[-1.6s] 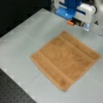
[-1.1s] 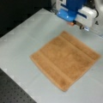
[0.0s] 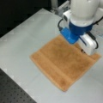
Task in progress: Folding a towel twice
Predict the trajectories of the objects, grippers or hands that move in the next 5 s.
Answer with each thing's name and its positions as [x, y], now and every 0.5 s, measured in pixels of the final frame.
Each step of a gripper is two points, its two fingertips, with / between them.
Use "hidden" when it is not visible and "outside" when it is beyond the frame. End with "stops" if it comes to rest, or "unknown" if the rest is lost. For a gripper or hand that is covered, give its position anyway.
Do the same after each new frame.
gripper: [73, 40]/[82, 52] [72, 50]/[79, 63] [72, 58]/[77, 72] [71, 65]/[74, 81] [68, 72]/[71, 88] [65, 78]/[68, 94] [63, 80]/[65, 96] [65, 81]/[66, 97] [66, 82]/[66, 97] [64, 84]/[65, 94] [62, 86]/[62, 87]

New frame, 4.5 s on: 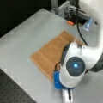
brown towel: [65, 59] [65, 59] [66, 57] [67, 56] [68, 54] [70, 52] [71, 51] [72, 50] [74, 50] stops
gripper: [64, 84]/[65, 94] [62, 86]/[62, 87] [65, 77]/[65, 78] [70, 71]/[70, 72] [75, 66]/[75, 66] [81, 57]/[81, 58] [84, 52]/[85, 52] [87, 51]/[87, 51] [90, 51]/[91, 51] [92, 52]/[92, 52] [92, 52]/[92, 52]

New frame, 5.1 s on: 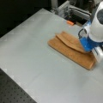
gripper: [92, 52]/[92, 52] [93, 47]/[95, 51] [96, 43]/[101, 53] [96, 42]/[101, 53] [94, 45]/[101, 56] [91, 51]/[100, 62] [88, 58]/[97, 70] [87, 60]/[94, 72] [85, 61]/[92, 73] [85, 61]/[91, 73] [85, 63]/[90, 73]

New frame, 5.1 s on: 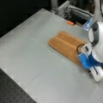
brown towel: [75, 50] [75, 49] [75, 49] [74, 47] [71, 44] [69, 43] [68, 42] [67, 42] [65, 41] [64, 40] [63, 40]
gripper: [85, 64]/[90, 73] [87, 68]/[88, 70] [88, 66]/[89, 67] [86, 59]/[87, 59] [79, 50]/[80, 50] [74, 44]/[75, 45] [68, 42]/[69, 42] [64, 41]/[65, 42] [59, 40]/[60, 40] [54, 39]/[55, 39] [53, 41]/[54, 41]

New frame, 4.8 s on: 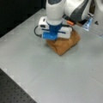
brown towel: [63, 40] [62, 40] [62, 39] [61, 39] [61, 39] [61, 40] stops
gripper: [54, 40]/[55, 40] [53, 41]/[53, 41] [52, 41]/[52, 41] [50, 40]/[51, 40] [49, 40]/[50, 41] [45, 40]/[54, 41] [43, 40]/[55, 41] [41, 37]/[53, 38] [42, 32]/[53, 33] [45, 25]/[57, 28] [56, 24]/[69, 26]

